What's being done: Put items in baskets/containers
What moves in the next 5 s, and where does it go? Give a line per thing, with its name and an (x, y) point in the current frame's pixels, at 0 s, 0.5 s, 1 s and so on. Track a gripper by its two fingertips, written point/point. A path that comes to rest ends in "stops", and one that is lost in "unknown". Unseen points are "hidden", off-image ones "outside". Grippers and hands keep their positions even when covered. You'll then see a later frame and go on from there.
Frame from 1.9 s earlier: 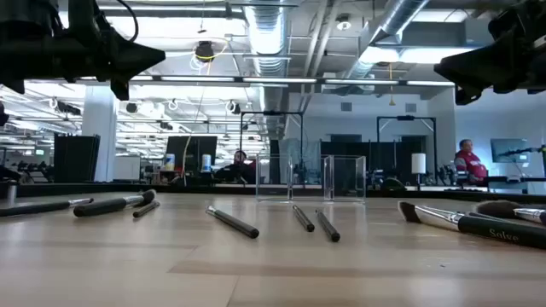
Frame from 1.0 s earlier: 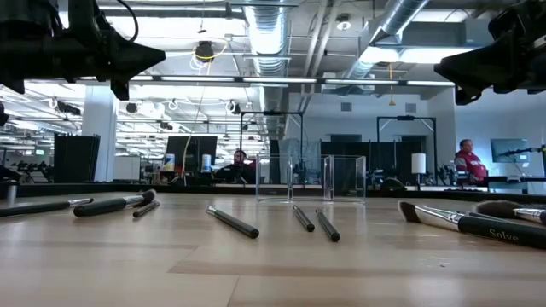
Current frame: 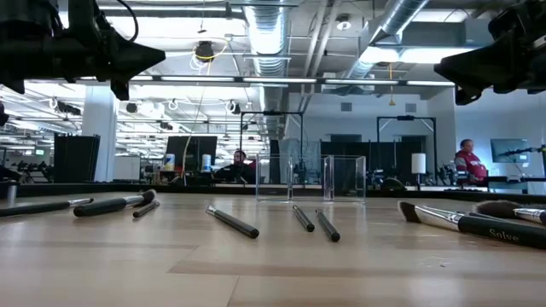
robot's left gripper: (164, 56)/(164, 56) (164, 56)/(164, 56) (164, 56)/(164, 56) (164, 51)/(164, 51) (164, 50)/(164, 50) (164, 57)/(164, 57) (169, 59)/(169, 59) (187, 14)/(186, 11) (204, 61)/(205, 55) (204, 63)/(206, 58) (205, 68)/(206, 63)

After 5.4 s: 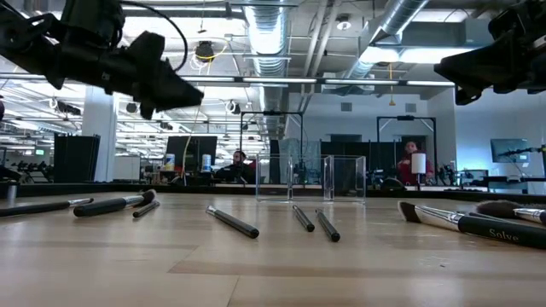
robot's right gripper: (440, 64)/(435, 68) (440, 64)/(435, 68) (440, 64)/(435, 68) (439, 64)/(435, 68) (435, 66)/(431, 69) (434, 40)/(430, 45) (428, 3)/(425, 11) (442, 94)/(446, 105) outside outside (525, 217)/(539, 219)

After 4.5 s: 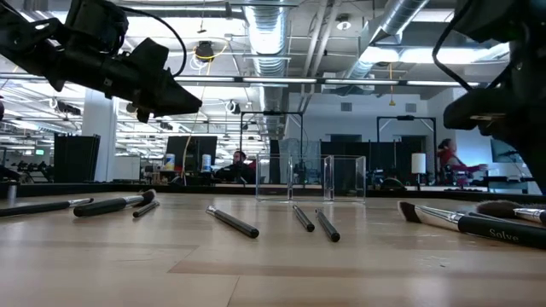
large fluffy powder brush: (531, 214) (531, 215) (529, 214) (522, 213) (519, 212) (522, 212) (480, 198) (418, 196) (379, 197) stops
robot's right gripper: outside (525, 217)/(539, 219) (530, 224)/(544, 226) (493, 206)/(512, 209) (511, 207)/(538, 212) (505, 231)/(521, 230) (456, 202)/(462, 202) (356, 106)/(356, 106) (339, 107)/(342, 107) (379, 121)/(388, 120) (386, 188)/(394, 188)

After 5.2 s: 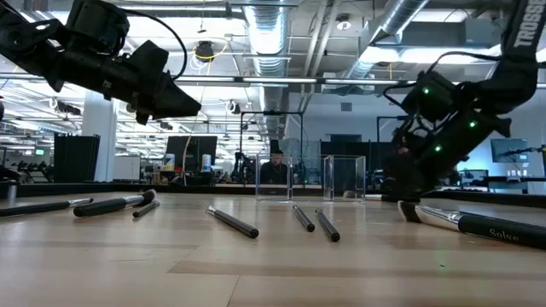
large fluffy powder brush: (379, 197) (377, 183) (352, 137) (298, 73) (261, 71) (257, 63) (253, 60) (247, 60) (249, 79) (254, 104) (258, 136)
robot's left gripper: (197, 112)/(200, 107) (197, 112)/(200, 107) (206, 68)/(204, 59) (233, 69)/(233, 60) (240, 69)/(242, 61) (238, 68)/(241, 60) (238, 55)/(240, 47) (240, 45)/(241, 42) (240, 48)/(240, 48) (255, 74)/(255, 74) (264, 108)/(265, 108)
robot's right gripper: (387, 204)/(395, 203) (384, 208)/(386, 208) (353, 108)/(354, 109) (297, 62)/(299, 63) (257, 78)/(260, 77) (257, 68)/(260, 68) (248, 64)/(251, 64) (245, 62)/(248, 62) (269, 47)/(279, 43) (341, 18)/(353, 16) (336, 69)/(344, 71)

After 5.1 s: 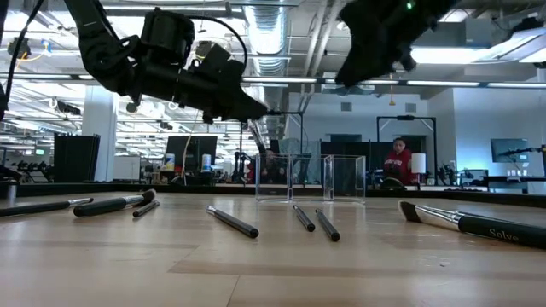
large fluffy powder brush: (259, 143) (264, 156) stops
thin black makeup brush: (467, 215) (467, 215) (467, 215) (467, 215) (462, 214) (450, 213) (442, 212) (442, 212) (439, 199) (435, 183) (431, 166)
robot's left gripper: (264, 111)/(266, 110) (263, 108)/(267, 106) (263, 107)/(267, 105) (263, 107)/(266, 105) (263, 107)/(266, 105) (274, 93)/(275, 90) (274, 93)/(275, 90) (274, 95)/(274, 91) (274, 95)/(275, 91) (276, 80)/(275, 73) (268, 64)/(264, 54)
robot's right gripper: (336, 83)/(343, 86) (376, 155)/(388, 160) (451, 179)/(468, 184) (440, 224)/(457, 224) (428, 214)/(431, 214) (388, 210)/(390, 210) (378, 214)/(387, 211) (390, 216)/(398, 214) (386, 215)/(395, 214) (397, 227)/(402, 226) (376, 172)/(377, 172)

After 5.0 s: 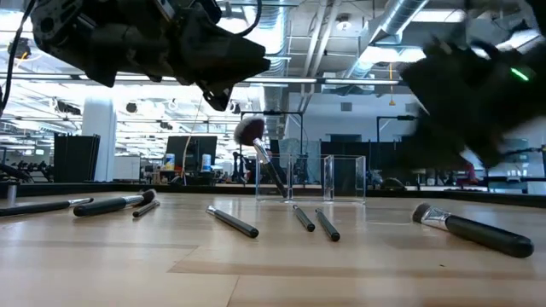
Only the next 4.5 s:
thin black makeup brush: (431, 166) (375, 90) (328, 35) hidden hidden hidden hidden hidden hidden hidden
robot's left gripper: (268, 64)/(264, 54) (271, 69)/(268, 61) (276, 71)/(275, 64) (276, 19)/(276, 10) (278, 5)/outside (277, 2)/outside (277, 3)/outside outside (277, 4)/(277, 2) (278, 33)/(278, 32)
robot's right gripper: (376, 172)/(377, 172) (314, 93)/(315, 93) (274, 31)/(274, 32) outside outside outside outside outside outside outside

